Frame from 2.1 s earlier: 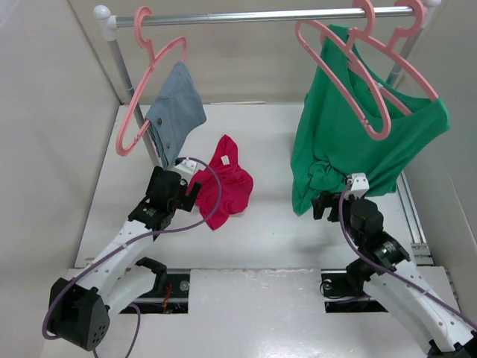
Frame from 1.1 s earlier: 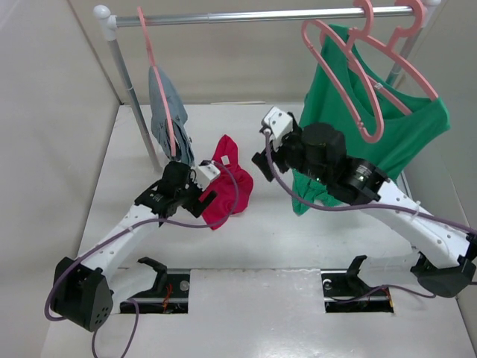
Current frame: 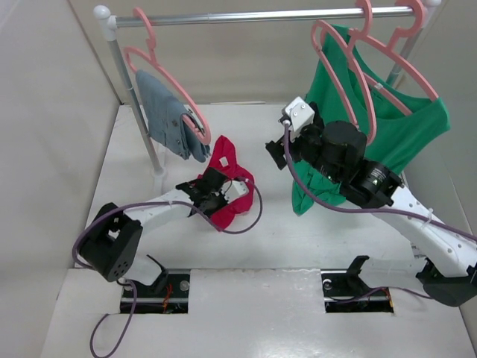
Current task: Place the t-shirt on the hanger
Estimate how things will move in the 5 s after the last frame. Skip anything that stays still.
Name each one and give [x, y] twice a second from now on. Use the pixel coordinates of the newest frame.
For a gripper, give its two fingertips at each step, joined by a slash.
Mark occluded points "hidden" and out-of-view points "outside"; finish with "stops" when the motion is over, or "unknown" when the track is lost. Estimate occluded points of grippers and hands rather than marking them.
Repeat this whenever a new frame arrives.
red t-shirt: [226, 185] [238, 200] [243, 211] [244, 204] [255, 186] [257, 185] [257, 192] stops
robot's left gripper: [213, 206]/[214, 207] [226, 211]/[230, 231] [203, 195]/[214, 211] [217, 221]/[218, 223] [220, 143]/[221, 145] [210, 181]/[211, 183] [197, 206]/[202, 224] [207, 197]/[215, 214] [212, 201]/[219, 215] [204, 187]/[214, 201] [204, 187]/[214, 201]
robot's right gripper: [267, 141]/[292, 117] [272, 158]/[294, 142] [242, 194]/[253, 179] [257, 191]/[257, 191] [287, 145]/[287, 145] [305, 181]/[305, 181] [287, 226]/[297, 218] [269, 205]/[281, 194] [260, 148]/[273, 134] [335, 62]/[364, 48] [357, 70]/[387, 61]

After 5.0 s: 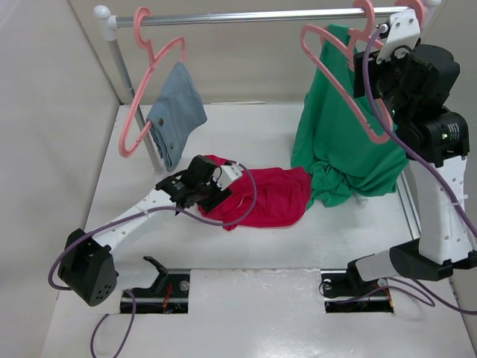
red t-shirt: [256, 195] [256, 195] [257, 195] [258, 195] [258, 195] [255, 194] [251, 193] [249, 193] [247, 193] [245, 194] [242, 193]
pink plastic hanger: [351, 75] [344, 63] [326, 73] [303, 113] [296, 164] [292, 192] [289, 199] [276, 196] [270, 199] [265, 190] [254, 184]
robot's left gripper: [204, 187]/[214, 201] [204, 188]/[214, 202] [206, 190]/[214, 204] [215, 203]/[219, 218] [220, 214]/[220, 215] [212, 197]/[212, 199] [213, 188]/[214, 190] [216, 186]/[216, 188] [205, 175]/[205, 177] [212, 176]/[212, 178] [214, 161]/[214, 163]
robot's right gripper: [357, 70]/[387, 61] [350, 78]/[354, 76] [340, 79]/[341, 78] [315, 124]/[316, 123] [313, 172]/[314, 171] [306, 196]/[306, 195] [304, 205]/[304, 203] [292, 199]/[292, 198] [288, 205]/[289, 204] [287, 197]/[287, 196] [278, 194]/[278, 193]

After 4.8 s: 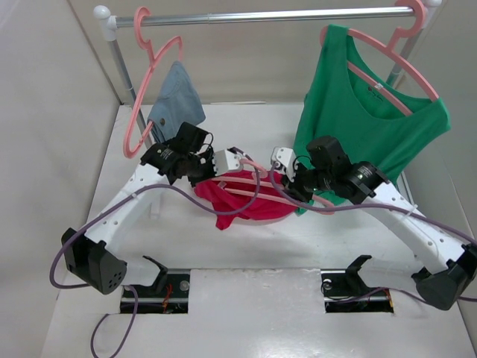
pink plastic hanger: [258, 187] [250, 180] [251, 180] [252, 184] [254, 185] [247, 167] [238, 164] [235, 164] [235, 155] stops
robot's left gripper: [210, 175]/[210, 177] [240, 159]/[240, 161] [243, 162]/[243, 176] [237, 159]/[238, 184] [235, 177]/[235, 179] [224, 174]/[225, 176] [219, 177]/[220, 179] [216, 178]/[218, 180] [221, 174]/[222, 176] stops
robot's right gripper: [281, 194]/[282, 193] [268, 191]/[269, 189] [272, 187]/[272, 186] [274, 190]/[274, 189] [275, 187]/[275, 186] [277, 156]/[289, 145] [248, 183]/[256, 173] [253, 186]/[261, 177] [246, 193]/[258, 180] [238, 190]/[247, 180] [246, 186]/[246, 186]

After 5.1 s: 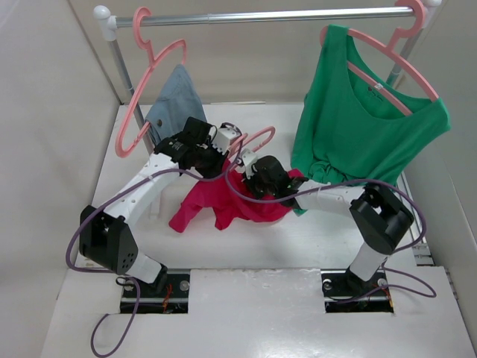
red t-shirt: [236, 195] [241, 192] [239, 192] [238, 193] [238, 194] [238, 195] [250, 192] [280, 181] [299, 138] [317, 100] [328, 104]
pink plastic hanger: [233, 154] [245, 165] [247, 171] [246, 175] [244, 179] [243, 183] [261, 169] [295, 151] [321, 96] [347, 48] [352, 48]
robot's left gripper: [219, 172]/[221, 174] [221, 179]/[222, 181] [211, 183]/[212, 185] [218, 184]/[218, 186] [223, 188]/[223, 191] [222, 187]/[222, 190] [215, 172]/[215, 174] [201, 140]/[215, 165] [205, 139]/[222, 164] [204, 144]/[221, 168] [203, 146]/[221, 170]
robot's right gripper: [248, 187]/[248, 187] [294, 164]/[294, 164] [303, 160]/[303, 160] [273, 151]/[273, 151] [273, 174]/[278, 155] [261, 184]/[262, 180] [289, 176]/[289, 175] [311, 162]/[312, 161] [336, 113]/[337, 112] [358, 73]/[360, 72] [358, 72]/[359, 71]

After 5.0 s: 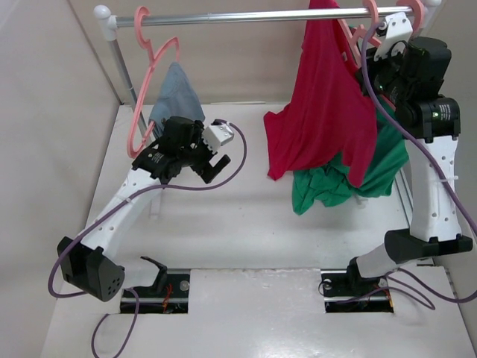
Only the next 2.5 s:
pink plastic hanger: [353, 48] [350, 59] stops
robot's left gripper: [203, 146]/[221, 170] [203, 149]/[221, 172] [203, 158]/[221, 180] [199, 179]/[219, 196] stops
robot's right gripper: [358, 72]/[359, 71] [345, 85]/[374, 76] [365, 107]/[409, 81] [289, 187]/[305, 166] [294, 212]/[314, 202] [302, 203]/[325, 198]

